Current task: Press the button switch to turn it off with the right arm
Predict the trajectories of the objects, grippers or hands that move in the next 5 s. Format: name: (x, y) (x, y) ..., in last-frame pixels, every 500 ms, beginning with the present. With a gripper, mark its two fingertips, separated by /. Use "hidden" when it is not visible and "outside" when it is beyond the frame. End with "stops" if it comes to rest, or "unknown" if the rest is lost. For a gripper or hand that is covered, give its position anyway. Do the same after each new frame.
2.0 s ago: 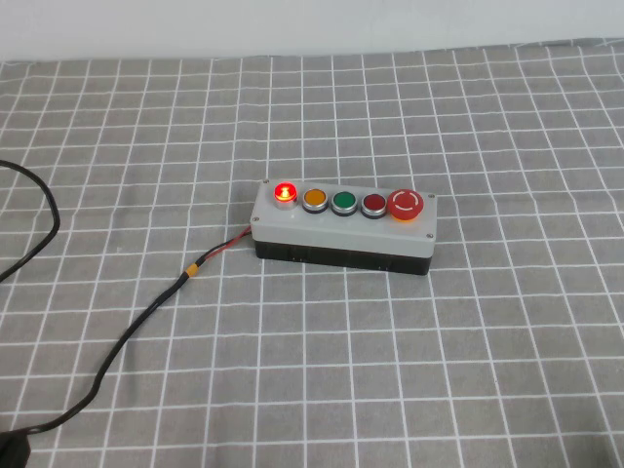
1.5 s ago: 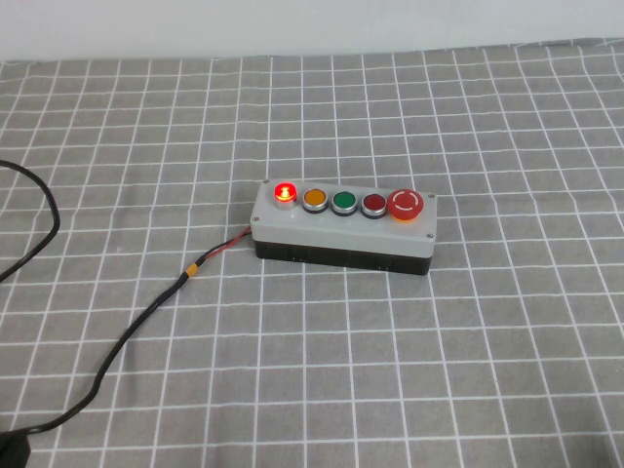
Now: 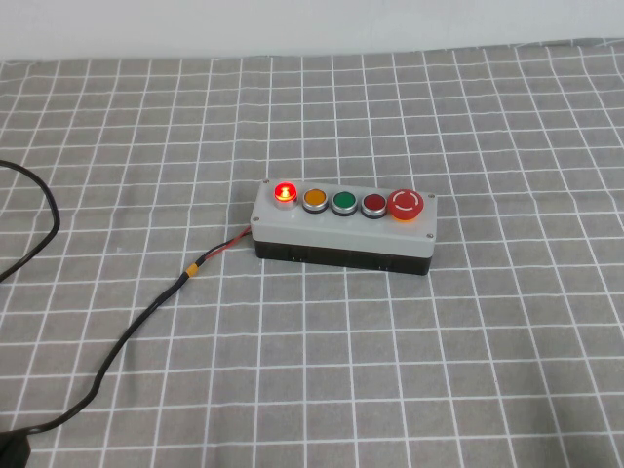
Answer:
robot's right gripper: outside outside outside outside outside (594, 126)/(594, 126) (399, 125)/(399, 125) (310, 143)/(310, 143) (288, 174)/(288, 174) (285, 181)/(285, 181) (287, 188)/(287, 188)

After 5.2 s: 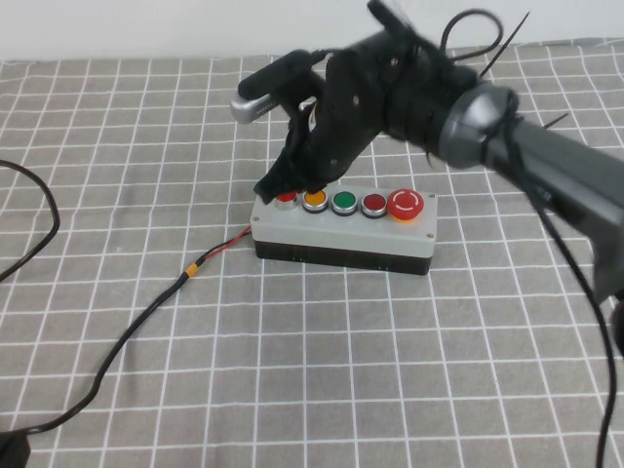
robot's right gripper: (297, 182)/(297, 182) outside outside outside outside outside outside outside outside outside outside

